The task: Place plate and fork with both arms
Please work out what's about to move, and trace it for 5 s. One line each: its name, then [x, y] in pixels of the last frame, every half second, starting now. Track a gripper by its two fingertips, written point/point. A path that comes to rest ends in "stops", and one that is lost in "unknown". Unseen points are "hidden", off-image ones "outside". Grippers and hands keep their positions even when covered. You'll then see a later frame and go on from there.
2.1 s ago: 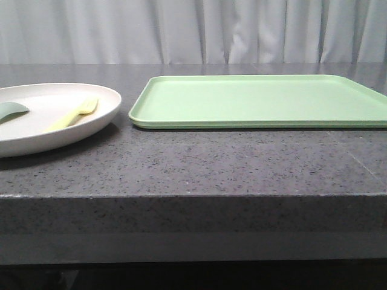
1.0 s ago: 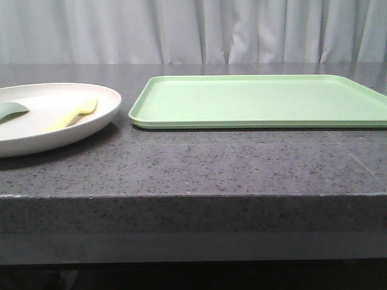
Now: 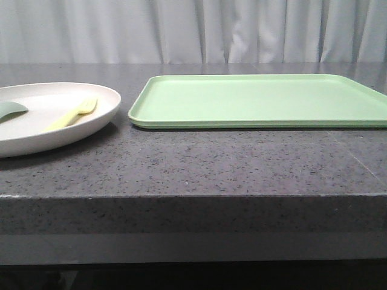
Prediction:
pale round plate: [34, 120] [34, 120] [34, 120] [34, 120] [34, 120] [36, 119] [41, 107] [60, 69] [180, 60] [257, 79] [257, 86]
yellow plastic fork: [72, 115] [72, 115] [72, 115] [72, 115] [72, 115] [74, 116] [80, 109] [102, 76] [221, 63] [289, 82] [289, 87]
grey-green spoon: [2, 114] [2, 114] [2, 114] [2, 114] [2, 114] [4, 112] [10, 99] [29, 62] [148, 57] [223, 77] [224, 83]
robot's left gripper: outside outside outside outside outside outside outside outside [122, 51]/[123, 50] [185, 76]/[186, 76] [184, 84]/[188, 82]

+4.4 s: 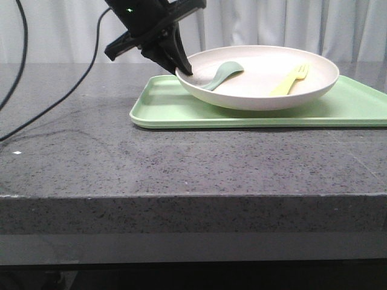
pale round plate: [257, 78] [257, 84] [256, 91] stops
yellow plastic fork: [289, 81] [289, 86] [288, 91] [288, 92] [288, 92] [288, 92] [288, 92] [288, 92] [288, 92] [287, 92] [279, 91]
grey-green spoon: [223, 76] [224, 82] [225, 88] stops
robot's left gripper: [183, 71]/[185, 70] [184, 84]/[186, 83] [177, 60]/[196, 49] [151, 38]/[152, 38] outside [5, 26]/[5, 26] outside outside stops
robot's right gripper: outside outside outside outside outside outside outside [312, 7]/[348, 16] [267, 70]/[298, 80] [267, 85]/[297, 95] [279, 91]/[285, 93]

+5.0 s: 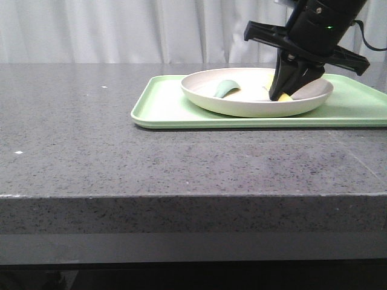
yellow plastic fork: [279, 91] [307, 94] [334, 97] [351, 99] stops
robot's right gripper: [279, 91]/[285, 93] [310, 42]/[316, 44] [360, 77]/[367, 78] [358, 64]/[382, 67] outside outside outside stops

